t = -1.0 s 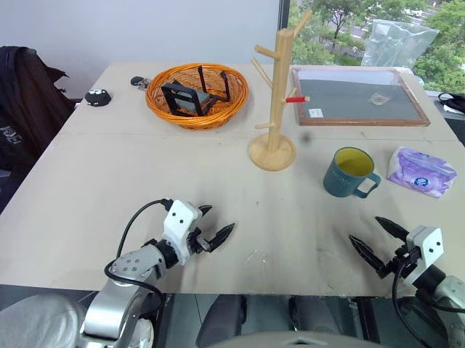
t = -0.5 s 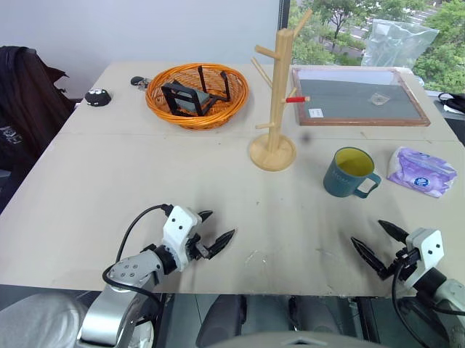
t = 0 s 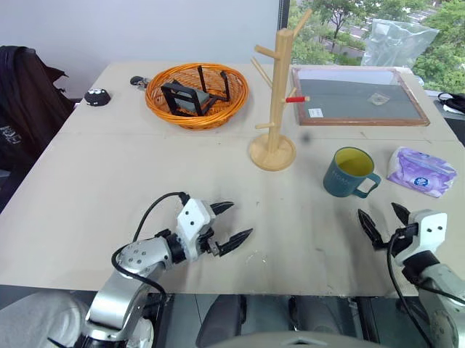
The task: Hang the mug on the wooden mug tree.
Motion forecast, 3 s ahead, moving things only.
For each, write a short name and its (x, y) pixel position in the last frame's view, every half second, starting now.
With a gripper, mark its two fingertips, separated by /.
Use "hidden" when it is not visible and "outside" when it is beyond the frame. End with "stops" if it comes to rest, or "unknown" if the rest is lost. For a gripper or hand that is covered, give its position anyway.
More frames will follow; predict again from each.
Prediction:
teal mug with yellow interior: (349, 172) (349, 172) (349, 175) (344, 159) (330, 129) (309, 128) (289, 126)
left gripper: (234, 203)/(253, 228) (256, 189)/(272, 220) (253, 184)/(270, 212) (236, 175)/(257, 198) (222, 164)/(247, 184) (226, 165)/(251, 187) (230, 166)/(255, 189)
right gripper: (358, 209)/(392, 202) (355, 189)/(390, 188) (360, 183)/(378, 182) (361, 157)/(366, 150) (350, 117)/(353, 103) (327, 111)/(331, 91) (303, 105)/(310, 78)

